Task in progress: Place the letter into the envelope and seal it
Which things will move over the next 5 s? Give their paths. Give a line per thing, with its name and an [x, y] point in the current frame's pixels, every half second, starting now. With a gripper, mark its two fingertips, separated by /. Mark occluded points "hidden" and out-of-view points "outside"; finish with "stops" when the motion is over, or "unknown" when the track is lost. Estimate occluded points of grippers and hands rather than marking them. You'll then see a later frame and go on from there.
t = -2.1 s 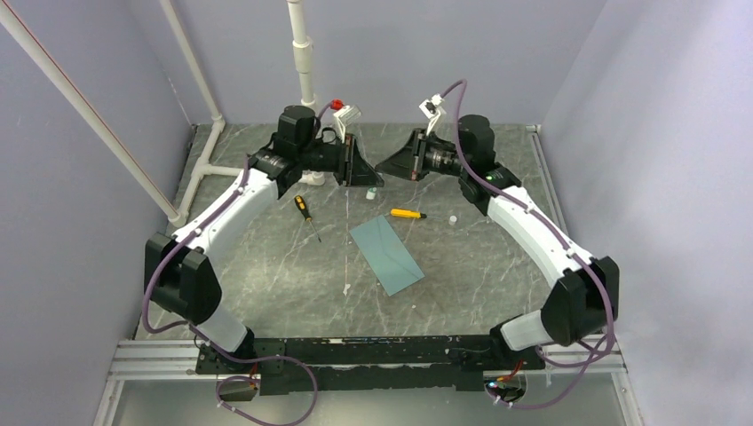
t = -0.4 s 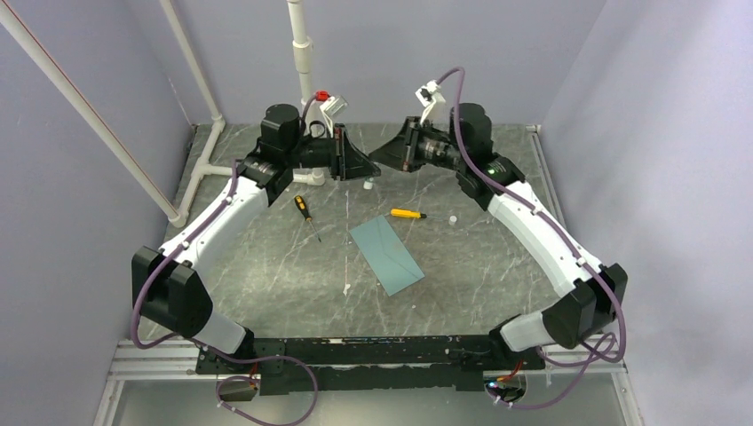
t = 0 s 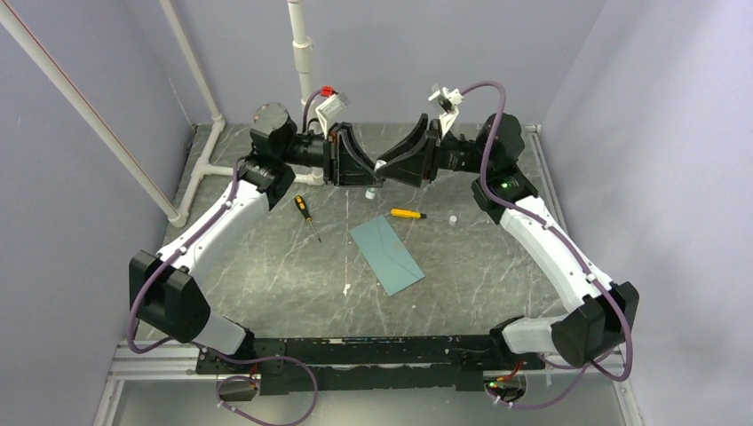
green and white glue stick: [375, 179] [366, 157] [365, 163] [370, 175] [371, 174] [371, 167] [370, 167] [366, 149] [363, 142] [359, 152] [358, 174]
robot's left gripper: [383, 177]/[382, 180] [371, 151]/[373, 153] [371, 156]/[373, 157] [380, 173]/[380, 176] [379, 167]/[380, 170] [375, 159]/[377, 160] [378, 166]/[378, 169] [370, 149]/[373, 150] [367, 143]/[370, 143] [357, 145]/[368, 142] [352, 176]/[357, 174]
robot's right gripper: [377, 169]/[378, 159] [369, 139]/[389, 141] [361, 142]/[365, 141] [369, 160]/[370, 158] [366, 140]/[377, 133] [366, 146]/[370, 146] [370, 156]/[371, 154] [375, 151]/[394, 145] [354, 161]/[375, 156] [355, 161]/[359, 159] [357, 186]/[360, 180]

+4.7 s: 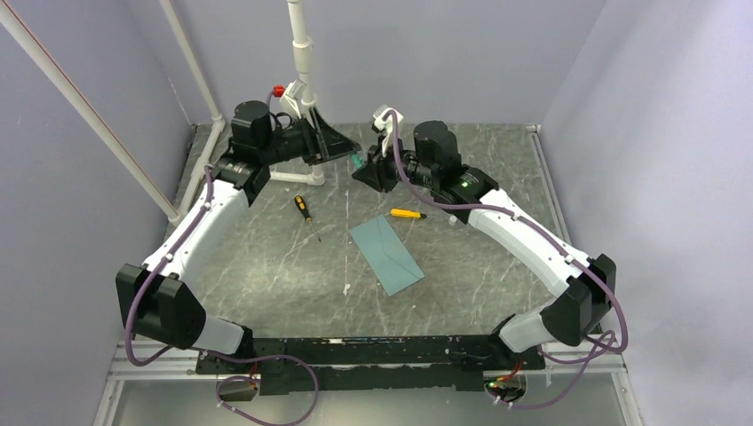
green and white glue stick: [358, 159] [358, 182] [359, 195] [359, 198] [338, 193] [326, 199] [326, 200] [329, 198] [341, 185] [353, 170] [352, 169]
small translucent glue cap: [453, 220] [453, 220] [453, 220] [453, 220] [453, 220] [453, 220] [453, 220] [451, 216] [425, 186] [381, 165] [370, 171]
robot's left gripper: [350, 151]/[360, 146] [352, 187]/[357, 184] [353, 193]/[354, 192] [355, 197]/[356, 197] [337, 194]/[341, 193] [324, 199]/[329, 198] [323, 201]/[328, 200] [323, 201]/[328, 200] [340, 186]/[343, 185] [351, 171]/[353, 170] [352, 171]/[353, 171]
robot's right gripper: [355, 173]/[359, 169] [358, 193]/[360, 188] [360, 205]/[361, 200] [359, 210]/[360, 204] [374, 208]/[391, 190] [450, 207]/[469, 211] [450, 216]/[464, 218] [450, 216]/[456, 217] [426, 164]/[431, 166] [381, 164]/[383, 164] [371, 168]/[373, 167]

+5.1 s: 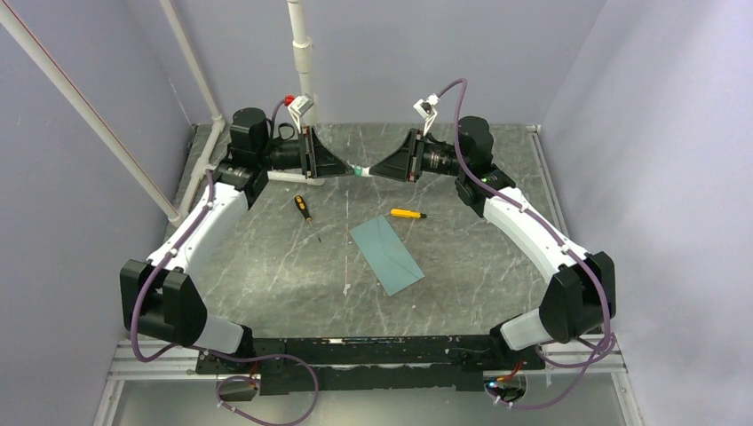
green and white glue stick: [352, 169] [351, 159] [348, 152] [347, 151] [349, 154] [357, 159] [360, 158] [356, 155] [356, 153] [356, 149] [358, 145]
small translucent glue cap: [367, 172] [366, 161] [364, 153] [362, 153] [363, 157] [371, 162] [376, 161] [371, 156] [371, 153] [371, 150] [372, 146]
robot's left gripper: [352, 170]/[354, 170] [353, 160]/[353, 160] [351, 153]/[351, 154] [352, 152]/[351, 154] [356, 156]/[356, 159] [361, 160]/[361, 163] [362, 159]/[362, 160] [356, 154]/[357, 156] [357, 154]/[357, 155] [358, 150]/[358, 153] [360, 148]/[360, 150]
robot's right gripper: [370, 170]/[372, 168] [369, 160]/[370, 159] [364, 153]/[364, 153] [360, 152]/[360, 152] [360, 158]/[360, 158] [363, 160]/[362, 161] [360, 152]/[361, 159] [369, 150]/[371, 155] [368, 151]/[368, 152] [367, 147]/[367, 149] [366, 144]/[366, 146]

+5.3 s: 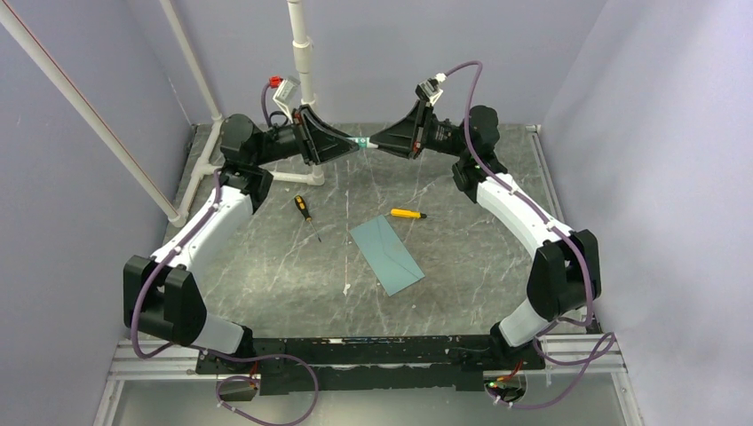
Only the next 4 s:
green and white glue stick: [359, 142] [348, 172] [337, 215] [334, 224] [333, 215] [336, 191] [336, 178] stops
small translucent glue cap: [373, 144] [360, 172] [346, 217] [342, 225] [343, 217] [347, 193] [346, 181] stops
robot's left gripper: [361, 145]/[362, 147] [352, 171]/[354, 172] [330, 212]/[333, 210] [330, 231]/[333, 227] [321, 236]/[330, 226] [319, 228]/[328, 220] [315, 230]/[325, 222] [309, 227]/[321, 218] [262, 206]/[291, 192]
robot's right gripper: [366, 141]/[366, 143] [393, 146]/[397, 158] [411, 175]/[421, 192] [411, 180]/[420, 196] [400, 194]/[409, 204] [355, 181]/[360, 184] [342, 179]/[348, 182] [342, 183]/[348, 186] [398, 153]/[418, 161]

